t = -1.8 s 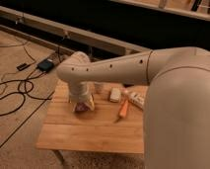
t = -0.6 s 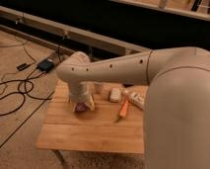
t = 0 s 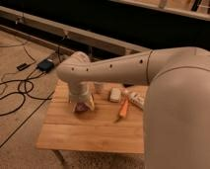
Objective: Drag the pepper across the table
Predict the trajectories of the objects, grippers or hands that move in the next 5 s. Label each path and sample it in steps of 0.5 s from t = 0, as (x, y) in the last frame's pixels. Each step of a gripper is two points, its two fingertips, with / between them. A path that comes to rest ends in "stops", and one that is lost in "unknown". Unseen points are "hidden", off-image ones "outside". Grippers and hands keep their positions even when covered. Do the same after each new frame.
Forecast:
robot's right gripper: (72, 112)/(93, 110) (72, 112)/(93, 110) (72, 112)/(93, 110) (72, 112)/(93, 110) (72, 112)/(93, 110) (72, 112)/(93, 110) (73, 112)/(94, 110) (85, 110)/(105, 111) (99, 113)/(118, 115) (104, 115)/(122, 119) (108, 119)/(126, 124)

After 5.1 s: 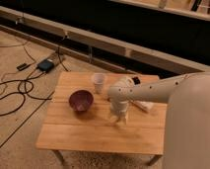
orange pepper: (124, 109) (124, 109) (124, 109) (124, 109) (121, 110) (121, 113) (120, 119) (117, 127) (116, 132) stops
robot's right gripper: (109, 119)/(126, 125) (110, 120)/(127, 126) (112, 118)/(128, 124) (112, 118)/(126, 122) (116, 122)/(120, 123) (118, 126)/(120, 126) (116, 135)/(117, 136) (115, 146)/(116, 147) stops

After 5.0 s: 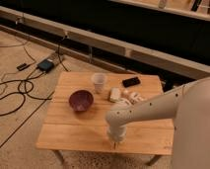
orange pepper: (116, 132) (116, 132) (116, 132) (116, 132) (116, 132) (120, 133) (128, 134) (139, 138) (152, 144) (165, 151) (182, 162)
robot's right gripper: (114, 147)/(116, 147) (114, 147)/(116, 147) (114, 147)/(116, 147) (114, 147)/(116, 147) (114, 147)/(116, 147) (122, 148)/(124, 149) (132, 148)/(134, 148) (145, 154)/(146, 155) (158, 162)/(160, 163) outside outside

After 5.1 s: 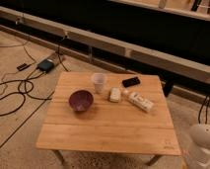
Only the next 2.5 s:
orange pepper: (186, 164) hidden hidden (193, 167) stops

